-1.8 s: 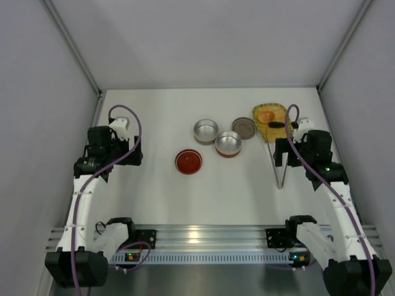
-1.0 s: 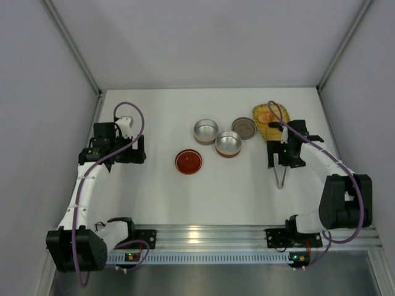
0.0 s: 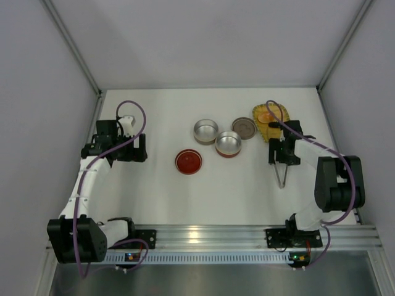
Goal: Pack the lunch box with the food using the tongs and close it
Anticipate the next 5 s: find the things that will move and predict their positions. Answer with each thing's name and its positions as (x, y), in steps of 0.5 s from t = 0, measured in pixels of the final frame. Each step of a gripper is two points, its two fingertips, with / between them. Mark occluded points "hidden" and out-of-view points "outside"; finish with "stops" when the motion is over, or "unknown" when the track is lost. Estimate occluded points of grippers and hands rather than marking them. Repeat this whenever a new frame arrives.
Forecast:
metal tongs: (280, 156) (290, 153) (294, 131) (293, 122) (291, 123) (291, 118) (290, 118) (289, 120) (289, 120) (290, 119) (292, 118)
robot's right gripper: (272, 163)/(288, 164) (282, 157)/(293, 158) (289, 137)/(299, 135) (285, 129)/(293, 124) (287, 133)/(295, 127) (288, 130)/(296, 123) (287, 127)/(294, 121) (287, 130)/(292, 125) (291, 130)/(292, 129) stops

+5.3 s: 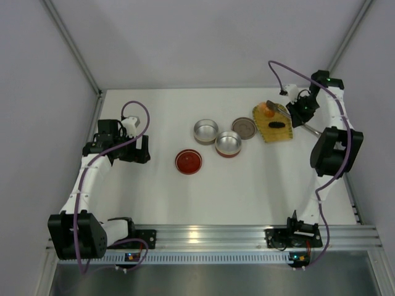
metal tongs: (293, 118) (287, 114) (259, 121) (239, 128) (235, 132) (235, 136) (234, 135) (267, 122) (289, 121) (302, 124) (301, 122)
round orange bun: (267, 109) (257, 104) (229, 114) (209, 123) (207, 127) (207, 131) stops
robot's right gripper: (293, 127)/(295, 125) (286, 122)/(287, 120) (256, 130)/(257, 128) (239, 136)/(240, 134) (235, 138)/(236, 136) (236, 144)/(237, 142) (234, 144)/(236, 139) (258, 130)/(262, 124) (300, 134)/(307, 127) (305, 136)/(310, 128) (304, 133)/(310, 125)

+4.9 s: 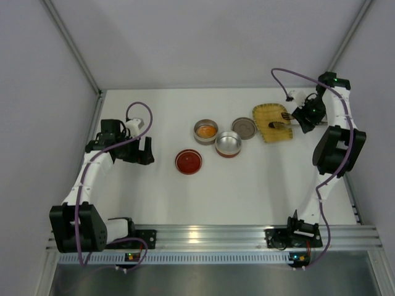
metal tongs: (301, 122) (300, 124) (299, 124) (291, 121) (270, 128) (260, 137) (257, 141) (256, 137) (262, 134) (299, 132) (292, 139)
black oblong food piece: (276, 125) (276, 125) (276, 125) (264, 120) (240, 127) (230, 139) (228, 144) stops
robot's right gripper: (304, 133)/(310, 125) (303, 134)/(307, 129) (303, 133)/(306, 130) (301, 123)/(304, 120) (268, 138)/(270, 134) (258, 146)/(260, 142) (258, 149)/(259, 146) (255, 151)/(258, 146) (258, 139)/(261, 135) (293, 138)/(296, 137) (286, 143)/(291, 143)

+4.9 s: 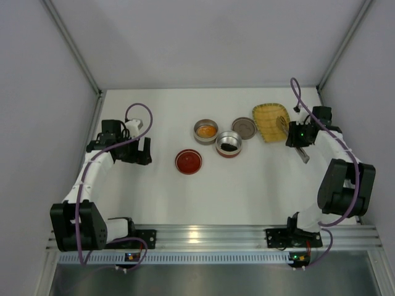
metal tongs: (293, 139) (291, 140) (289, 146) (286, 149) stops
round red lid: (188, 162) (188, 162) (188, 162) (188, 162) (188, 162) (188, 162) (188, 162) (187, 161) (186, 160) (193, 161) (198, 117)
robot's left gripper: (132, 157)/(151, 161) (131, 156)/(150, 160) (129, 156)/(149, 160) (130, 156)/(149, 162) (139, 161)/(155, 166) (147, 157)/(161, 161) (144, 156)/(155, 155) (143, 156)/(154, 154) (143, 156)/(154, 155) (140, 155)/(152, 155) (141, 148)/(154, 155)
robot's right gripper: (287, 144)/(291, 144) (283, 145)/(293, 144) (281, 153)/(292, 152) (279, 153)/(297, 150) (263, 141)/(273, 125) (220, 173)/(217, 167) (202, 172)/(199, 168) (197, 170)/(193, 166) (196, 171)/(193, 168) (201, 173)/(201, 173) (201, 132)/(201, 132)

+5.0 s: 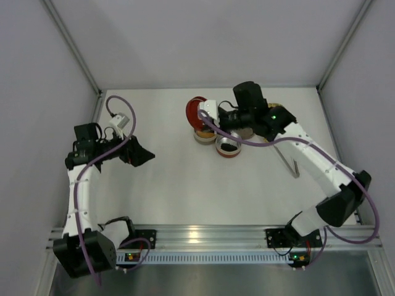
round red lid: (198, 113) (193, 124) (195, 138) (202, 159) (201, 164) (199, 165) (198, 166) (197, 170) (195, 157) (197, 149) (196, 148)
robot's left gripper: (142, 147)/(154, 154) (156, 132)/(164, 144) (155, 126)/(165, 150) (173, 135)/(171, 162) (187, 140)/(182, 165) (196, 147)/(189, 168) (200, 156)/(195, 169) (196, 170)/(194, 175) (192, 157)/(193, 159) (196, 150)/(197, 152) (196, 150)/(198, 151)
robot's right gripper: (201, 131)/(201, 131) (197, 138)/(197, 138) (199, 146)/(199, 146) (207, 166)/(207, 165) (206, 172)/(206, 172) (206, 172)/(205, 172) (205, 171)/(205, 170) (214, 162)/(204, 150) (230, 151)/(233, 129) (216, 168)/(217, 144) (204, 168)/(206, 144)

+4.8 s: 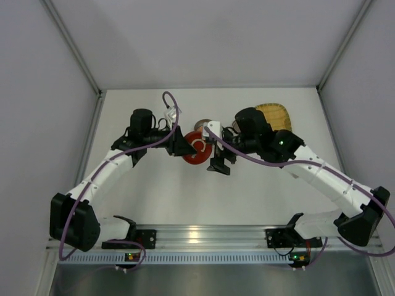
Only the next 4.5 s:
round red lid: (196, 147) (197, 148) (195, 153) (195, 158) (194, 157) (194, 157) (194, 157) (194, 157) (201, 162) (218, 159)
robot's left gripper: (196, 150)/(197, 151) (197, 151)/(198, 152) (197, 152)/(199, 154) (199, 159)/(200, 161) (198, 156)/(199, 158) (197, 155)/(198, 156) (197, 155)/(198, 156) (197, 154)/(197, 155) (196, 152)/(198, 153) (183, 138)/(189, 143)
robot's right gripper: (207, 168)/(209, 145) (201, 165)/(204, 141) (199, 165)/(202, 143) (198, 163)/(198, 156) (199, 156)/(199, 155) (199, 154)/(199, 153) (198, 154)/(198, 153) (198, 155)/(198, 153) (200, 156)/(200, 155) (220, 157)/(221, 156)

